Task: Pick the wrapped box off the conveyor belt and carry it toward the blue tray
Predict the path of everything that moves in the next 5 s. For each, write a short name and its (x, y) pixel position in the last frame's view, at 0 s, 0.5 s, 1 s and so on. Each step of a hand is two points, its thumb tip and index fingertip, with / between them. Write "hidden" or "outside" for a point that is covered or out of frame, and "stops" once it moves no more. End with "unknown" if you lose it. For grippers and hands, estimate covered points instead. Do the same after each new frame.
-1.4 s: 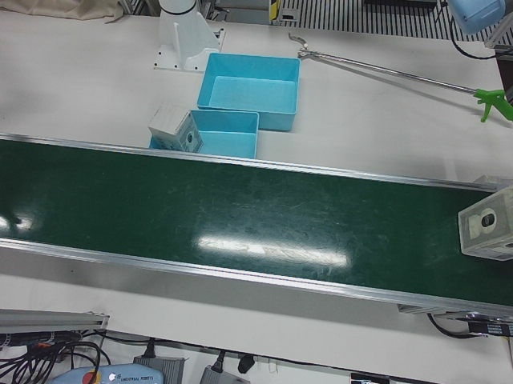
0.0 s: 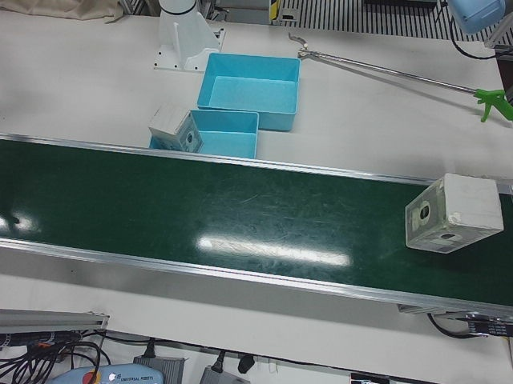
plastic-wrapped white box: (453, 213) (433, 211) (413, 208) (392, 206) (370, 203) (349, 201) (330, 199) (309, 197) (288, 195) (267, 192) (247, 190)
plastic-wrapped white box: (500, 186) (500, 186) (500, 186) (500, 186) (500, 186) (500, 186) (500, 186) (500, 186) (500, 186) (496, 184) (488, 180)

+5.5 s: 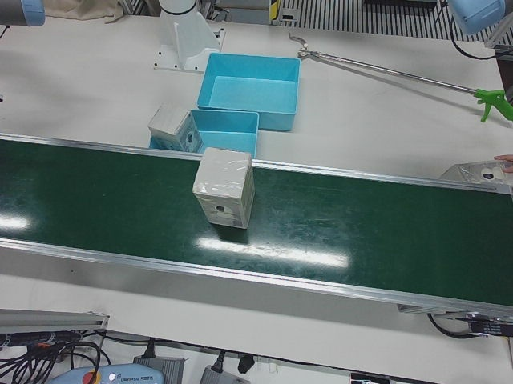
plastic-wrapped white box: (224, 188) (206, 185) (187, 183) (169, 181) (150, 179) (132, 177) (113, 174) (96, 172) (78, 170) (62, 168) (47, 165)
black and white robot hand: outside outside outside outside outside outside (26, 109)/(2, 193) (32, 113)/(8, 196) (42, 120)/(19, 201) (29, 123)/(31, 192) (17, 127)/(42, 184)

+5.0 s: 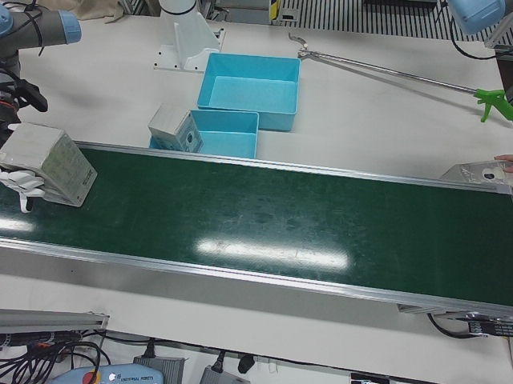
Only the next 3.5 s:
plastic-wrapped white box: (46, 165) (59, 122) (73, 78) (109, 94) (145, 113) (180, 130) (193, 125) (205, 119)
black and white robot hand: (16, 127)/(43, 183) (39, 86)/(58, 146) (61, 45)/(73, 109) (97, 51)/(101, 123) (133, 59)/(129, 140) (167, 67)/(157, 155) (177, 57)/(174, 138) (186, 47)/(192, 122)

